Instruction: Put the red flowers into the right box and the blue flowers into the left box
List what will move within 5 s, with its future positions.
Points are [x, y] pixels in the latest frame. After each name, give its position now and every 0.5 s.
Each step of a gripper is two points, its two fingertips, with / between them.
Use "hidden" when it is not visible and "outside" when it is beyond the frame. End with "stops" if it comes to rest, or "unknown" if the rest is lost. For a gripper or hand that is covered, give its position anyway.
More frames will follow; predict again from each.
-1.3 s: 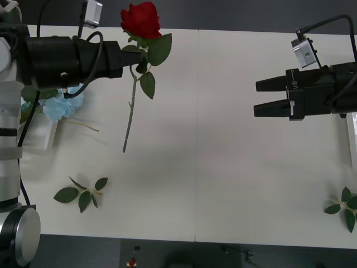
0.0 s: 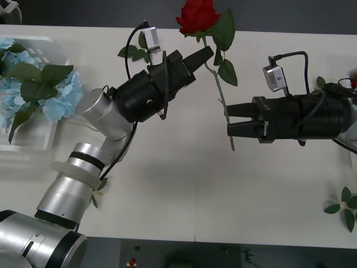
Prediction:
red rose: [213, 51] [218, 50] [219, 51] [250, 42] [282, 32] [344, 23] hidden hidden [353, 90] [336, 107] [332, 111]
robot's left gripper: [212, 48]/[212, 49] [218, 47]/[218, 48] [219, 48]/[219, 48] [215, 48]/[212, 52] [155, 88]/[153, 83] [109, 96]/[106, 78] [136, 129]/[124, 105] [151, 128]/[135, 103] [154, 124]/[137, 101] stops
robot's right gripper: [226, 127]/[223, 111] [206, 132]/[206, 117] [204, 127]/[205, 124] [204, 125]/[204, 125] [213, 111]/[213, 111] [332, 86]/[332, 86] outside outside outside [355, 120]/outside [294, 129]/[294, 111]

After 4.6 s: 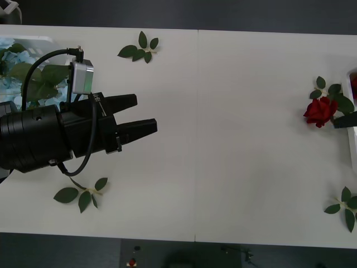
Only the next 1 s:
robot's right gripper: [336, 124]/[355, 122] [281, 135]/[279, 116] [246, 157]/[238, 131]

